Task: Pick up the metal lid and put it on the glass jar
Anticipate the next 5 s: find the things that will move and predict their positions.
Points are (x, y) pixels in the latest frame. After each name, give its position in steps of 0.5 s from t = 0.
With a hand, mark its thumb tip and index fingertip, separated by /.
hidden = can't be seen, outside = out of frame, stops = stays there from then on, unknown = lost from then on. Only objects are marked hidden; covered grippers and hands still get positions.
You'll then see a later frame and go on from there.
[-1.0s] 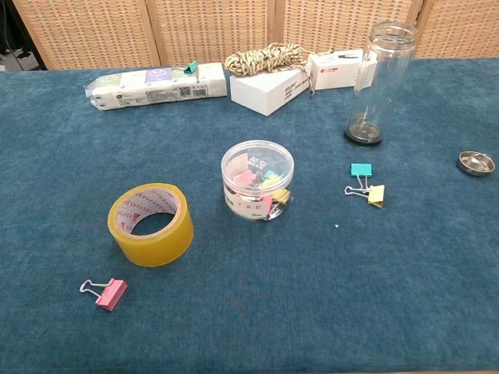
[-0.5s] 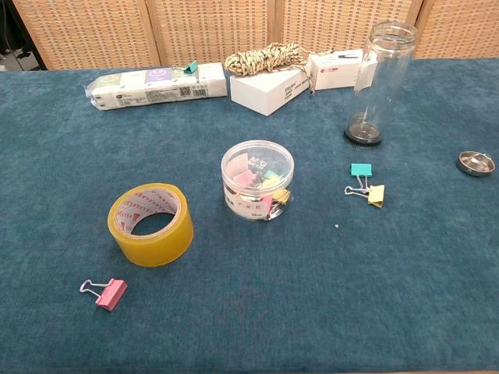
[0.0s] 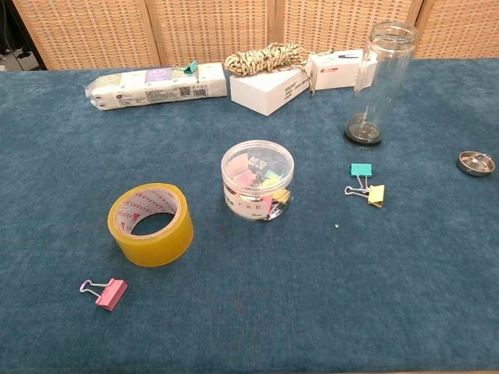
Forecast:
round metal lid: (476, 164) (476, 164) (476, 164) (476, 164) (476, 164) (476, 164) (476, 164) (492, 137) hidden hidden (424, 2)
black robot hand: outside outside (494, 160)/(485, 139) (487, 160)/(478, 150) (481, 159)/(473, 153) (479, 157)/(480, 154) (479, 157)/(480, 154) (497, 129)/(497, 127) outside outside outside

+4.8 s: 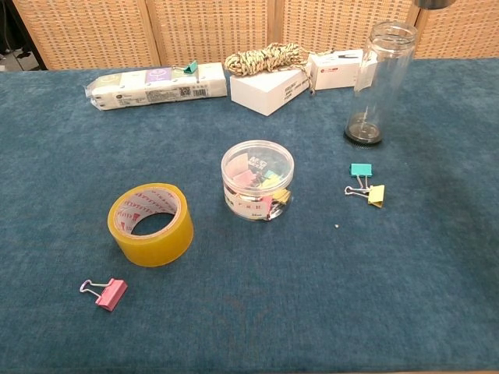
round metal lid: (435, 0) (408, 5) (403, 19) (395, 22) (394, 24) (393, 29) (393, 35) stops
black robot hand: outside (409, 0)/(407, 0) (404, 3)/(405, 2) (395, 5)/(396, 5) (391, 10)/(392, 11) (395, 7)/(387, 10) (414, 0)/(393, 3) (428, 7)/(403, 9) (433, 22)/(406, 26) (432, 30)/(408, 34) (426, 37)/(405, 38)

